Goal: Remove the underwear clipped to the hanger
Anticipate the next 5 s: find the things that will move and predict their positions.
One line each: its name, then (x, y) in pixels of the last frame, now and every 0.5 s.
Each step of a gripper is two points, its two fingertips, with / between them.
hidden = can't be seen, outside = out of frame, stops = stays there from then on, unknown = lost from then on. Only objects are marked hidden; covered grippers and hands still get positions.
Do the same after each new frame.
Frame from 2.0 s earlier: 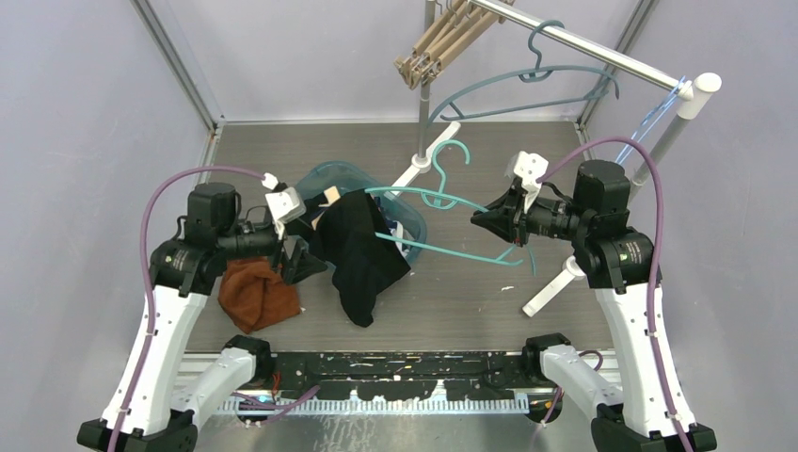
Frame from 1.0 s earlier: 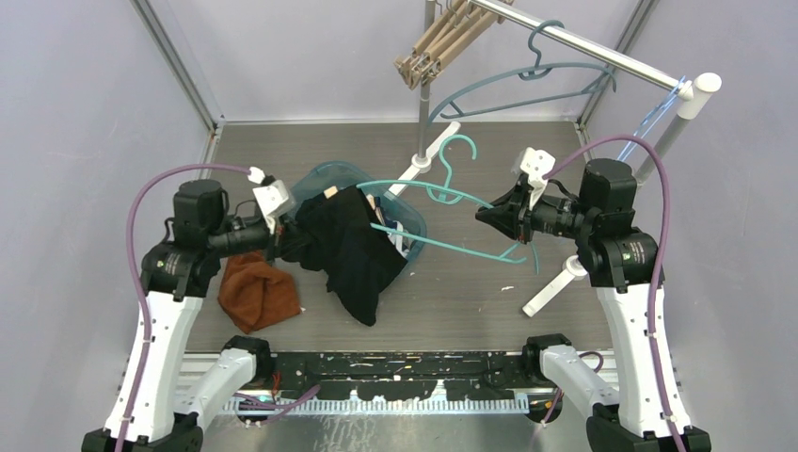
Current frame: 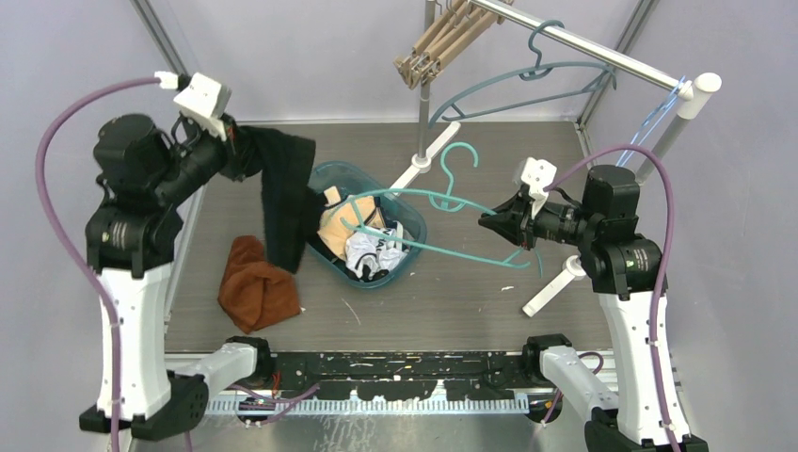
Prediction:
black underwear: (282, 187) (299, 195) (316, 203) (334, 211) (333, 214) (332, 218) stops
teal plastic hanger: (434, 220) (433, 226) (431, 233) (430, 240) (430, 240) (430, 241) (430, 241) (429, 239) (423, 244) (418, 247) (418, 241)
robot's left gripper: (260, 131)/(262, 132) (303, 116)/(304, 117) (347, 152)/(347, 152) (333, 183)/(333, 184) (319, 211)/(329, 221) (297, 176)/(327, 197) (333, 199)/(355, 214) (325, 218)/(350, 230) (300, 181)/(328, 199) (282, 158)/(312, 186) (321, 198)/(334, 233)
robot's right gripper: (480, 219)/(481, 215) (475, 233)/(476, 228) (476, 234)/(477, 230) (476, 236)/(477, 232) (476, 239)/(477, 235) (476, 238)/(477, 234) (475, 238)/(476, 234) (474, 236)/(475, 232) (464, 239)/(465, 235) (458, 238)/(459, 234) (461, 231)/(461, 226)

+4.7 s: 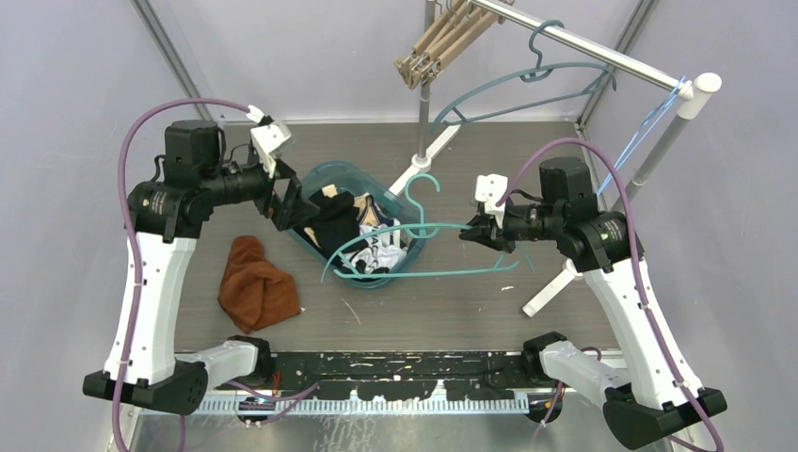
teal plastic hanger: (419, 243) (417, 238) (415, 233) (415, 236) (410, 235) (407, 213) (407, 185) (445, 162) (503, 131) (538, 101) (554, 91)
light blue wire hanger: (638, 140) (638, 141) (637, 141) (637, 141) (637, 141) (637, 142) (636, 144) (633, 146) (630, 150) stops
robot's left gripper: (296, 174)/(319, 207) (333, 215)/(342, 245) (347, 237)/(351, 253) (348, 241)/(350, 251) (347, 247)/(347, 249) (339, 239)/(340, 242) (345, 202)/(346, 205) (380, 177)/(382, 180) (425, 149)/(426, 152) (474, 126)/(475, 129) (486, 122)/(488, 125)
robot's right gripper: (460, 235)/(460, 231) (459, 229)/(460, 225) (454, 225)/(455, 220) (454, 229)/(455, 225) (454, 232)/(456, 222) (455, 234)/(468, 190) (464, 238)/(479, 192) (463, 279)/(467, 237) (453, 289)/(455, 254) stops

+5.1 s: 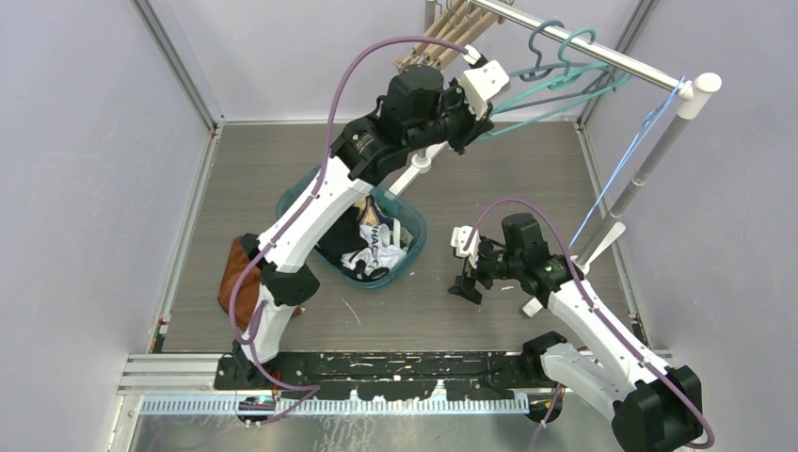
teal plastic hanger: (555, 90) (559, 92) (564, 94) (560, 97) (558, 99) (557, 101) (559, 105) (567, 113) (575, 120) (579, 128) (591, 133)
robot's left gripper: (490, 120)/(492, 123) (498, 122)/(500, 125) (492, 124)/(507, 148) (429, 121)/(454, 165) (325, 130)/(361, 159) (269, 160)/(308, 171) (256, 181)/(295, 184) (266, 191)/(302, 198) (265, 191)/(302, 201) (257, 183)/(295, 195) (255, 191)/(293, 205)
robot's right gripper: (448, 290)/(455, 256) (449, 290)/(456, 256) (449, 290)/(457, 257) (448, 280)/(455, 247) (437, 267)/(447, 233) (431, 247)/(450, 213) (444, 215)/(477, 194) (478, 193)/(517, 183) (490, 186)/(531, 176) (489, 192)/(530, 177) (493, 197)/(534, 180)

